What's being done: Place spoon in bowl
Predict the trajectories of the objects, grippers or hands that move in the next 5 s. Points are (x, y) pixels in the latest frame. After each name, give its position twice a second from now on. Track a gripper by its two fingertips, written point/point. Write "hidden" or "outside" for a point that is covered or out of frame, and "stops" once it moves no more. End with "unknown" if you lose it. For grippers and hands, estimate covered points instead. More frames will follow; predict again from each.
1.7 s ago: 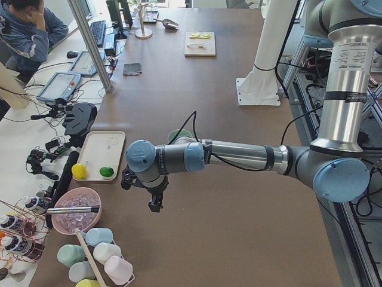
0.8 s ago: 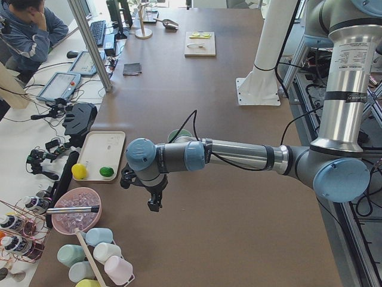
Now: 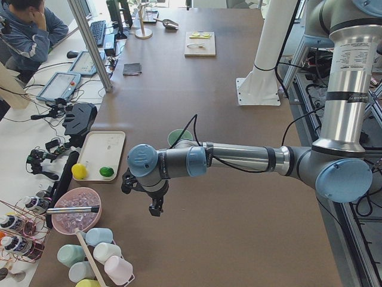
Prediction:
robot's left gripper: (161, 210)/(166, 188) (163, 215)/(168, 192) (164, 216)/(169, 193) (158, 214)/(166, 192) (153, 183)/(160, 164) (159, 157)/(165, 141) (169, 154)/(174, 139) (174, 153)/(179, 140) (175, 156)/(179, 146) (177, 149)/(177, 148) (174, 124)/(174, 124)
robot's right gripper: (188, 13)/(187, 9) (188, 14)/(187, 9) (187, 14)/(186, 10) (187, 14)/(186, 10) (185, 18)/(183, 13) (184, 23)/(182, 19) (185, 29)/(183, 26) (185, 32)/(183, 29) stops

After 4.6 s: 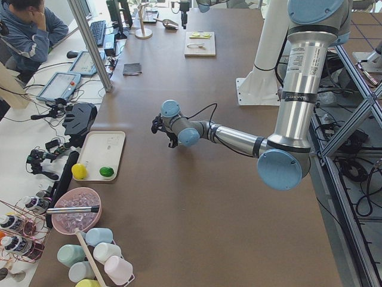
white spoon: (196, 45) (196, 45) (196, 45) (196, 45) (196, 45) (196, 45) (195, 45) (193, 46) (191, 52) (190, 65) (189, 78)
robot's left gripper: (176, 145)/(176, 145) (174, 116)/(174, 115) (182, 97)/(182, 97) (187, 94)/(187, 94) (191, 96)/(191, 95) (192, 96)/(192, 95) (192, 97)/(192, 93) (191, 99)/(191, 88) (185, 115)/(187, 103) (173, 132)/(178, 119) (172, 134)/(177, 121)
robot's right gripper: (185, 32)/(183, 29) (185, 36)/(185, 33) (188, 42)/(188, 39) (191, 45)/(192, 41) (193, 46)/(193, 43) (194, 49)/(194, 45) (194, 48)/(194, 47) (190, 50)/(190, 49) (184, 63)/(185, 62) (185, 75)/(186, 74) (186, 80)/(187, 79)

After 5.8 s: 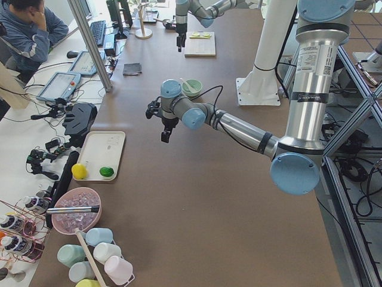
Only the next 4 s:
robot's left gripper: (167, 142)/(173, 128) (154, 163)/(164, 147) (158, 189)/(168, 171) (164, 199)/(173, 179) (165, 206)/(173, 186) (162, 204)/(170, 184) (163, 204)/(171, 184) (166, 208)/(173, 188) (167, 212)/(173, 191)
robot's right gripper: (180, 56)/(183, 52) (180, 26)/(181, 22) (184, 11)/(183, 7) stops

